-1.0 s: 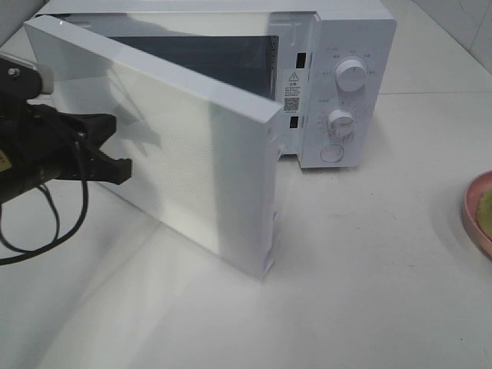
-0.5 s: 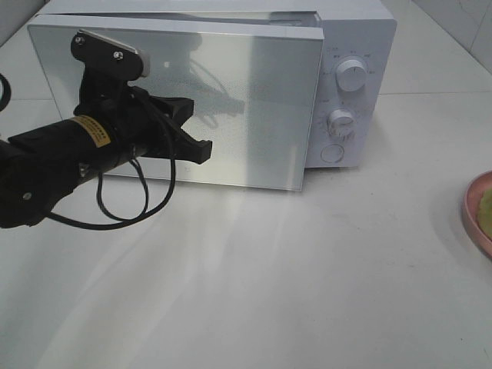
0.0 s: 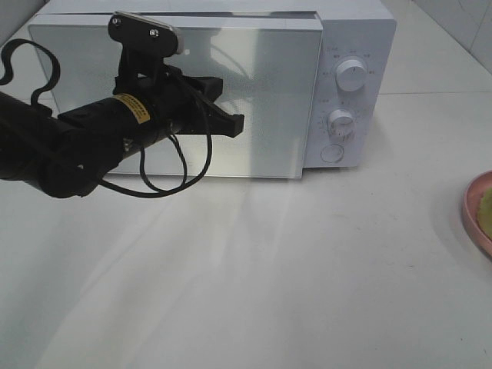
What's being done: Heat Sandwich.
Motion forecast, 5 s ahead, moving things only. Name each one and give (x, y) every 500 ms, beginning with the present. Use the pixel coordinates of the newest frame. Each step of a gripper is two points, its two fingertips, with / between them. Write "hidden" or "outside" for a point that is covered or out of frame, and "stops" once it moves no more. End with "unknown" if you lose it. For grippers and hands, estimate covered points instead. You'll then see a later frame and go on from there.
black robot gripper: (242, 124)/(221, 85) (277, 117)/(255, 79) (308, 115)/(284, 78) (317, 119)/(292, 84) (304, 120)/(278, 87) (290, 121)/(263, 89) (267, 159)/(245, 129) (204, 199)/(192, 162) (101, 194)/(93, 148) outside outside

